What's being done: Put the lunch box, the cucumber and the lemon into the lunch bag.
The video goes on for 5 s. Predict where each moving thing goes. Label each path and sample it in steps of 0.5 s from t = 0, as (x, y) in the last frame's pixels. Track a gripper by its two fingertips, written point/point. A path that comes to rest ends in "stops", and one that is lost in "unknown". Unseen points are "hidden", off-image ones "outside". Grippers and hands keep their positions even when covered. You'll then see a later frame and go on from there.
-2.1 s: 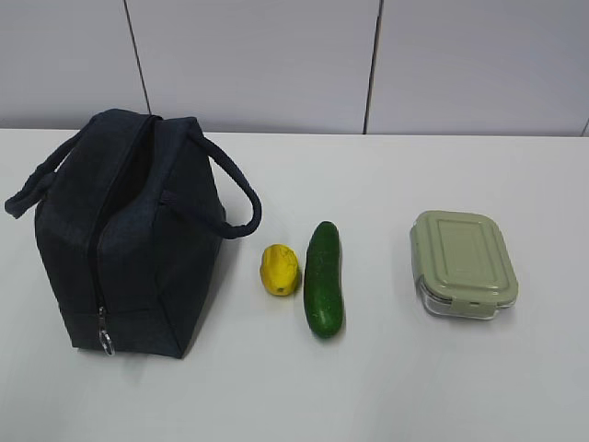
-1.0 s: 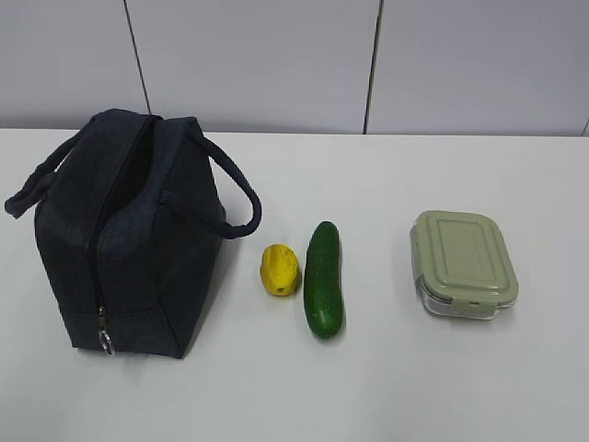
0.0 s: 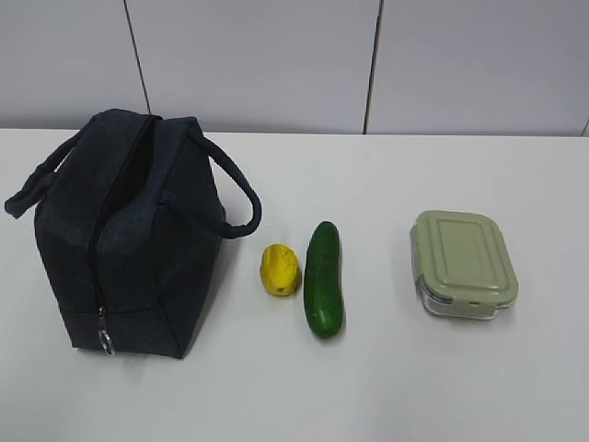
robot's right gripper: outside outside outside outside outside (584, 339)/outside (515, 221)/(542, 228) (508, 199)/(533, 213) (528, 209)/(542, 230) (520, 229)/(533, 246) (523, 236)/(538, 254)

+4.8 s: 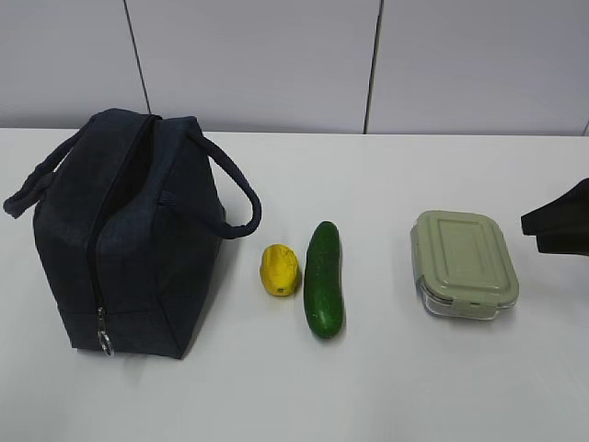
green-lidded lunch box: (464, 264) (464, 264) (464, 264) (464, 264) (461, 264) (456, 265) (449, 267) stops
robot's left gripper: outside outside outside outside outside outside outside outside outside outside/(7, 147) (32, 165)/(61, 160)
robot's right gripper: (528, 227)/(541, 243) (516, 240)/(534, 262) (507, 244)/(524, 267) (499, 242)/(516, 266) (474, 253)/(490, 275) (469, 256)/(484, 279) (471, 259)/(481, 277) stops

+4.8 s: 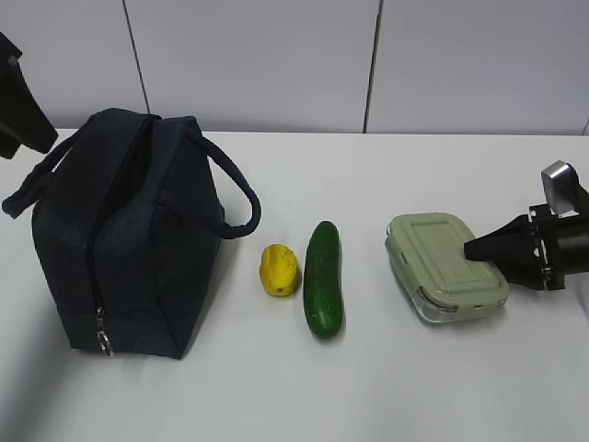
navy lunch bag: (131, 234) (126, 230) (122, 226) (118, 222) (115, 185) (128, 192) (118, 191) (119, 193) (117, 194) (117, 197) (137, 202)
green-lidded lunch box: (447, 268) (447, 268) (447, 267) (446, 267) (442, 266) (437, 263) (439, 251) (415, 235) (392, 185) (329, 144) (270, 128)
robot's left gripper: (23, 148)/(51, 143) (41, 192)/(70, 187) (54, 203)/(77, 199) (66, 180)/(67, 180) (73, 123)/(74, 123) (87, 136)/(88, 136) (84, 136)/(85, 136) (83, 136)/(84, 136) (84, 138)/(85, 138) (85, 141)/(86, 141) (99, 146)/(100, 146)
robot's right gripper: (471, 259)/(479, 274) (471, 259)/(479, 274) (471, 259)/(479, 274) (471, 259)/(479, 274) (471, 258)/(479, 274) (455, 255)/(464, 271) (462, 239)/(473, 254) (436, 222)/(447, 236) (414, 168)/(426, 183) (352, 128)/(364, 143) (291, 97)/(305, 115)

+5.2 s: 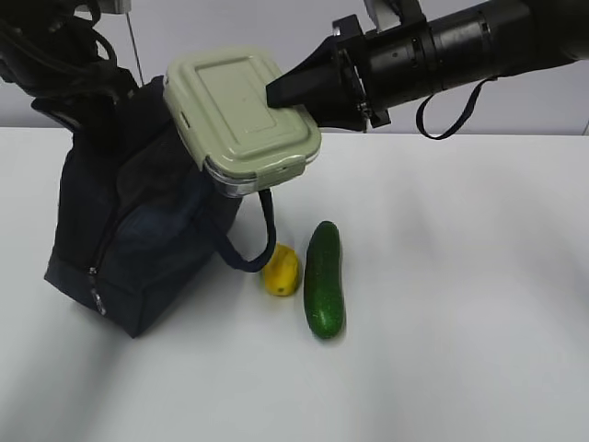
navy lunch bag: (147, 205) (146, 193) (145, 182) (139, 178) (150, 186) (144, 186) (143, 185) (151, 199) (160, 209) (176, 218) (179, 220)
green-lidded lunch box: (242, 122) (245, 135) (247, 149) (247, 163) (230, 168) (203, 169) (177, 177) (168, 198) (176, 210) (192, 226) (197, 237)
green cucumber: (324, 279) (324, 279) (324, 279) (324, 279) (324, 279) (324, 279) (324, 279) (324, 279) (331, 280) (348, 282) (367, 283)
yellow lemon: (280, 270) (280, 270) (280, 270) (280, 270) (280, 270) (280, 270) (280, 270) (280, 270) (283, 271) (291, 276) (297, 279)
robot's left gripper: (117, 148)/(118, 148) (136, 145)/(137, 145) (143, 127)/(144, 127) (156, 122)/(157, 122) (157, 124)/(158, 124) (163, 122)/(164, 122) (179, 122)/(180, 122) (186, 133)/(187, 133) (188, 142)/(189, 142) (190, 145)/(191, 145) (186, 145)/(186, 145)
robot's right gripper: (272, 99)/(286, 117) (272, 105)/(286, 122) (274, 129)/(289, 144) (275, 142)/(289, 157) (251, 145)/(265, 162) (219, 145)/(236, 161) (193, 144)/(211, 160) (186, 181)/(205, 193) (187, 185)/(206, 197) (178, 182)/(202, 198) (217, 163)/(239, 180)

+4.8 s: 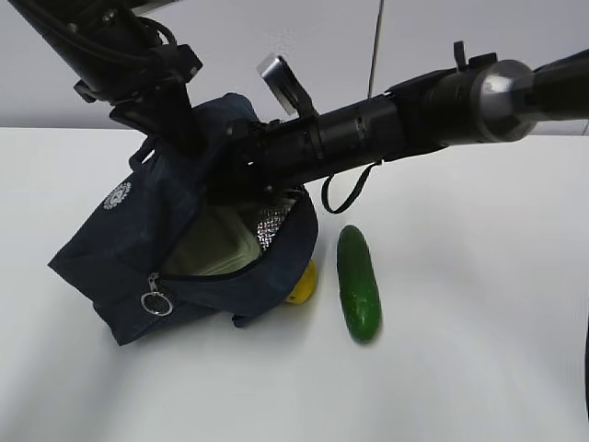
navy lunch bag: (185, 224) (169, 215) (155, 210) (147, 209) stops
green-lidded lunch box: (202, 236) (191, 240) (178, 237) (168, 237) (163, 240) stops
green cucumber: (359, 284) (378, 282) (380, 283) (379, 284) (375, 284) (370, 285) (371, 286) (348, 262) (308, 220) (268, 179) (212, 187)
robot's left gripper: (191, 148)/(192, 148) (162, 138)/(162, 138) (135, 133)/(135, 133) (132, 145)/(132, 145) stops
robot's right gripper: (187, 178)/(211, 194) (257, 128)/(276, 148) (302, 148)/(325, 162) (353, 211)/(383, 210) (344, 226)/(377, 221) (351, 262)/(385, 258) (354, 275)/(388, 271) (357, 293)/(387, 289) (334, 255)/(357, 254) (263, 181)/(285, 189) (201, 174)/(221, 190)

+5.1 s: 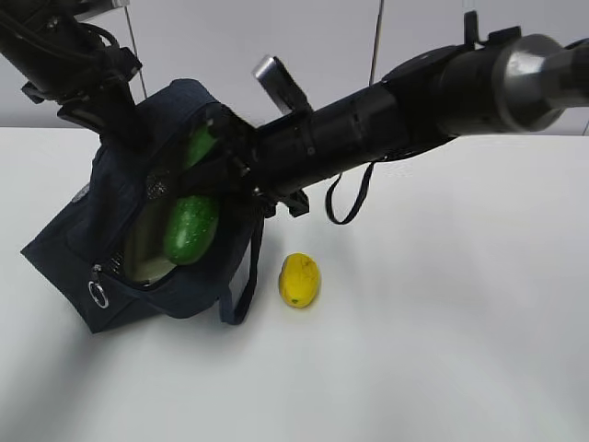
green cucumber: (198, 192) (188, 185) (176, 194) hidden hidden hidden hidden hidden hidden hidden hidden
robot's right gripper: (182, 190)/(202, 205) (176, 178)/(196, 193) (162, 184)/(183, 200) (148, 188)/(178, 207) (186, 167)/(215, 183) (262, 167)/(295, 169) (288, 211)/(323, 199) (275, 263)/(312, 255) (275, 273)/(311, 268) (282, 282)/(307, 279) (283, 280)/(306, 277)

